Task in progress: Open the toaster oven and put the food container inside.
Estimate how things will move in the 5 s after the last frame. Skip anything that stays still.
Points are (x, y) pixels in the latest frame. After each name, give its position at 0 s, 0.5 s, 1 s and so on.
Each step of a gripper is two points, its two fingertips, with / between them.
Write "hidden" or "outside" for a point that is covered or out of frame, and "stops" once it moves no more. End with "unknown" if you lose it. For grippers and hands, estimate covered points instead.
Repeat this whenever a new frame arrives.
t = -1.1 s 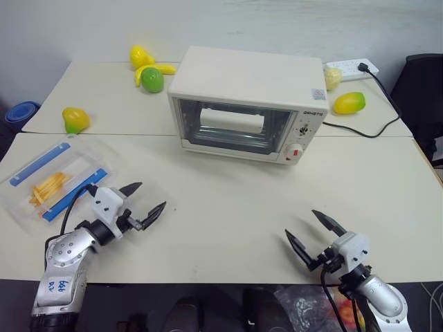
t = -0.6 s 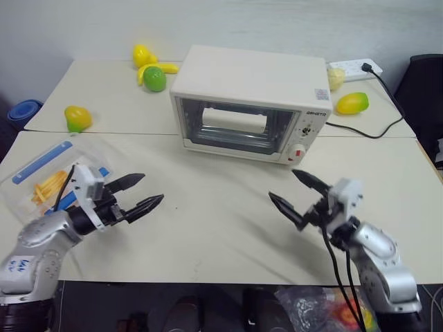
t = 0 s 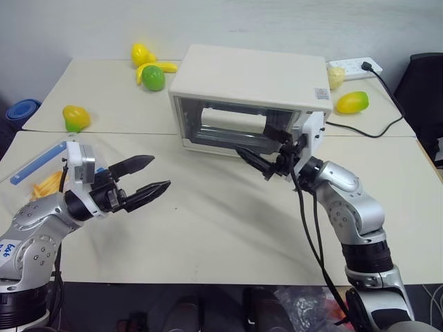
glass oven door with white handle: (233, 125) (230, 144) (226, 164) (227, 181) (223, 182) (228, 183) (221, 183) (221, 183) (221, 183) (223, 182) (228, 182)
clear food container with blue clips and fries: (55, 183) (55, 183) (55, 183) (55, 183) (55, 183) (55, 183) (55, 183) (54, 169) (145, 159) (213, 160) (224, 163)
left gripper: (154, 157)/(171, 182) (166, 148)/(176, 163) (181, 139)/(182, 141) (145, 181)/(154, 181) (48, 218)/(75, 212) outside (28, 205)/(29, 207) (28, 191)/(29, 193) (112, 167)/(113, 169) (171, 165)/(172, 168) (176, 179)/(178, 183)
right gripper: (255, 124)/(235, 147) (248, 149)/(231, 176) (244, 177)/(232, 210) (279, 199)/(264, 229) (264, 163)/(248, 199) (255, 165)/(242, 203) (256, 169)/(243, 207) (258, 180)/(246, 217) (280, 193)/(265, 227) (285, 201)/(272, 227) (271, 205)/(263, 222)

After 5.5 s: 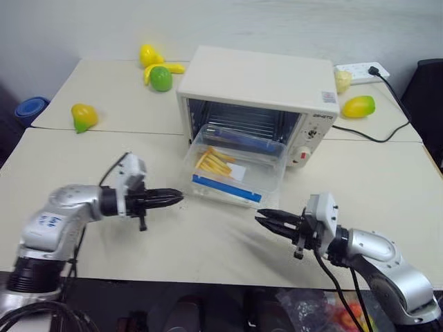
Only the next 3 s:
glass oven door with white handle: (232, 182) (232, 181) (229, 182) (226, 182) (226, 163) (229, 132) (231, 126)
clear food container with blue clips and fries: (235, 166) (237, 153) (237, 138) (237, 127) (233, 127) stops
left gripper: (182, 193)/(183, 198) (184, 184)/(187, 188) (172, 175)/(177, 181) (156, 169)/(162, 184) (135, 168)/(144, 196) (122, 167)/(139, 192) (111, 190)/(131, 216)
right gripper: (257, 210)/(255, 217) (258, 200)/(257, 202) (263, 185)/(262, 187) (271, 181)/(271, 183) (280, 186)/(279, 188) (280, 165)/(277, 176) (291, 185)/(284, 210)

